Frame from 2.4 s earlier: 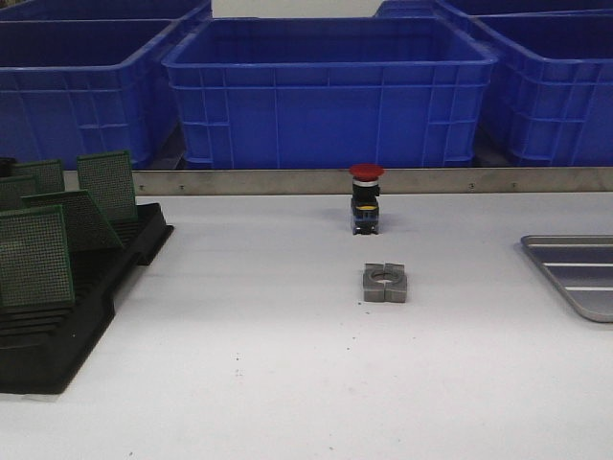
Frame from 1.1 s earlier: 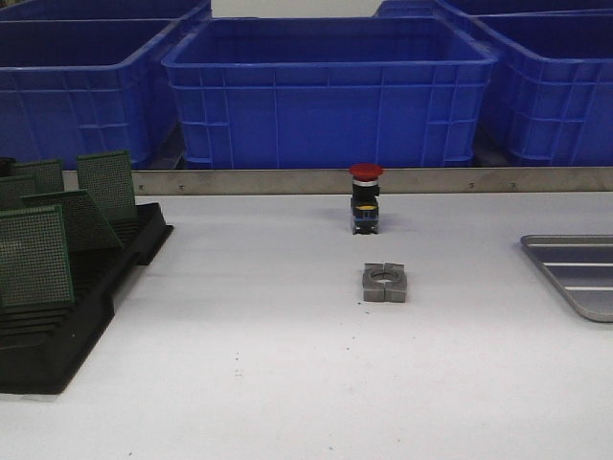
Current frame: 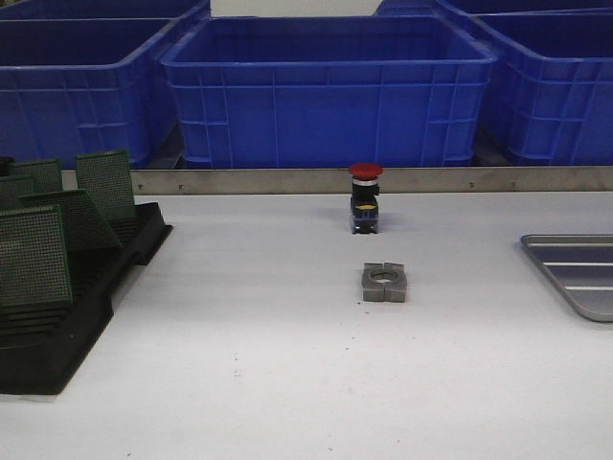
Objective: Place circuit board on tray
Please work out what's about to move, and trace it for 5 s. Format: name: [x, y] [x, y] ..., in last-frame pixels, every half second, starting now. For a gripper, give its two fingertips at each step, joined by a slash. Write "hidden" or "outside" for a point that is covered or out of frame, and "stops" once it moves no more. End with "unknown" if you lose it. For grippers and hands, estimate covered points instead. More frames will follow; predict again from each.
green perforated circuit board: hidden hidden hidden hidden [176, 107] [265, 161] [288, 172] [288, 172] [288, 172] [284, 171] [281, 171]
robot's left gripper: outside outside outside outside [118, 35]/[117, 35] [277, 130]/[277, 130] [282, 126]/[282, 126] [282, 126]/[282, 126] [282, 126]/[282, 126] [282, 126]/[282, 126] [285, 121]/[282, 127]
robot's right gripper: outside outside outside outside outside outside outside outside [416, 127]/[438, 127] [310, 178]/[321, 176] [308, 175]/[308, 175]

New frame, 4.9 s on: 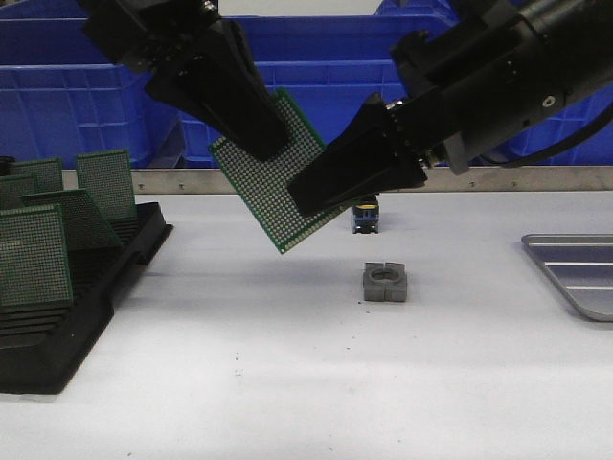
green perforated circuit board: [281, 171] [375, 190] [593, 198] [602, 250] [605, 271] stops
green perforated circuit board: [73, 223] [73, 223] [73, 223] [73, 223] [73, 223] [73, 223] [73, 223] [73, 223] [76, 208] [89, 184] [211, 140]
robot's left gripper: [284, 124]/[282, 126] [287, 118]/[282, 128] [288, 117]/[283, 127] [288, 117]/[283, 127] [171, 127]/[152, 148] [86, 135]/[67, 157] [72, 130]/[62, 147] [79, 171]/[69, 188] [91, 193]/[85, 206] [99, 163]/[99, 163] [226, 112]/[226, 112]
robot's right gripper: [309, 177]/[309, 177] [394, 188]/[395, 189] [605, 203]/[605, 203] outside outside outside outside outside outside outside [537, 154]/[562, 164]

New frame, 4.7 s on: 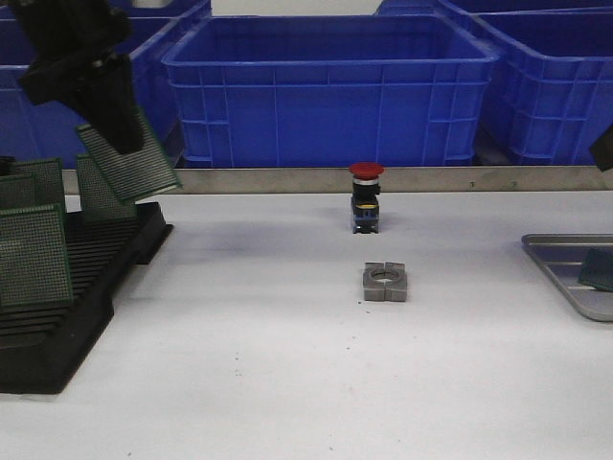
green perforated circuit board: [129, 155] [265, 129] [340, 138] [340, 139] [356, 158] [491, 187] [595, 203] [605, 261] [607, 272] stops
robot's left gripper: [136, 136]/[136, 136] [270, 100]/[270, 100] [347, 105]/[347, 105] [350, 105]/[350, 105] [349, 101]/[350, 110] [349, 101]/[350, 110] [350, 101]/[351, 110] [350, 100]/[351, 109] [344, 94]/[345, 99] [233, 33]/[233, 33] outside
robot's right gripper: outside [471, 171]/[487, 171] [383, 168]/[403, 162] [366, 135]/[367, 135] [371, 145]/[371, 145] [504, 170]/[504, 171] outside outside outside outside outside

